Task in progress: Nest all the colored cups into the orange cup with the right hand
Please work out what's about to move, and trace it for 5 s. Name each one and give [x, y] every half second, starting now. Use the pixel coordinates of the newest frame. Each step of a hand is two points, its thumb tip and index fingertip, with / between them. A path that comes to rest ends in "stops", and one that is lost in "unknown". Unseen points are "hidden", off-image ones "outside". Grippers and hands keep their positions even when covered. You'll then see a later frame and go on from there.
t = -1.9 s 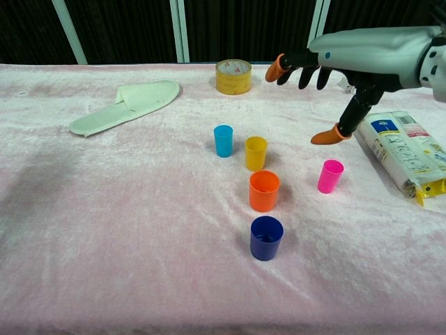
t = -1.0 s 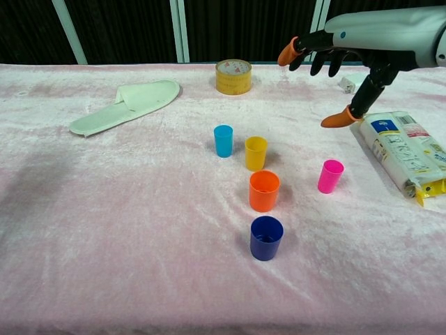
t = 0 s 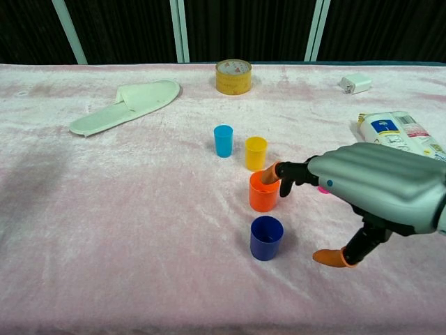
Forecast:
dark blue cup: [266, 238] [266, 238] [266, 241] [267, 234] [268, 193] [268, 167] [268, 171] [266, 186] stops
five-fingered robot hand: [314, 257]/[263, 182] [293, 259]/[253, 201] [276, 260]/[248, 220] [269, 247]/[251, 220] [271, 205]/[253, 178] [270, 176]/[254, 152] [269, 180]/[255, 158] [275, 188]/[243, 133] [269, 151]/[241, 96] [258, 151]/[237, 112] [255, 159]/[239, 130]

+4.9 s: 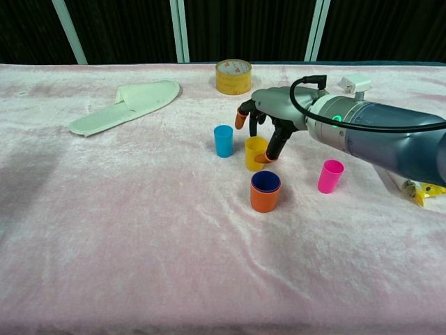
yellow cup: [256, 154] [254, 152] [255, 141] [264, 144] [270, 163] [268, 171] [266, 186] stops
five-fingered robot hand: [255, 159]/[238, 128] [252, 157]/[242, 135] [254, 147]/[247, 129] [264, 151]/[253, 132] [272, 171]/[257, 150] [270, 180]/[255, 160] [262, 171]/[237, 138] [241, 154]/[222, 120] [227, 149]/[212, 118] [221, 150]/[216, 135] [222, 139]/[217, 125]

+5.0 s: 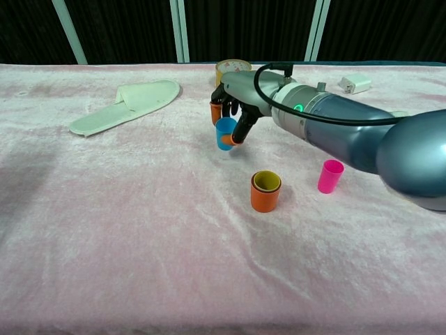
light blue cup: [226, 134] [250, 148] [269, 162] [275, 172] [268, 184] [266, 188] stops
pink cup: [330, 177] [330, 177] [330, 177] [330, 177] [330, 177] [330, 177] [330, 177] [330, 176] [329, 175] [322, 164] [276, 146]
five-fingered robot hand: [222, 139]/[217, 125] [246, 155]/[238, 139] [266, 170]/[255, 153] [272, 181]/[262, 164] [275, 191]/[252, 155] [316, 174]/[289, 131] [335, 177]/[311, 141] [335, 180]/[317, 155] [332, 180]/[319, 166] [323, 169]/[313, 156] [277, 151]/[266, 138]

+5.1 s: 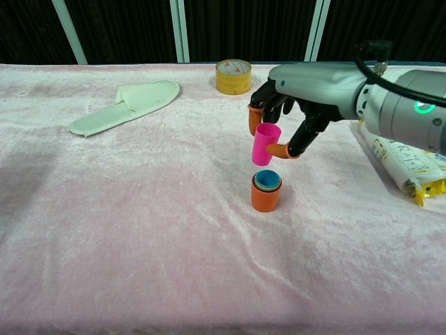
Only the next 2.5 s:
pink cup: [266, 144] [268, 160] [275, 170] [266, 186] stops
five-fingered robot hand: [267, 149]/[255, 135] [270, 165]/[258, 151] [277, 176]/[263, 163] [323, 161]/[281, 88] [433, 18]/[418, 0] outside

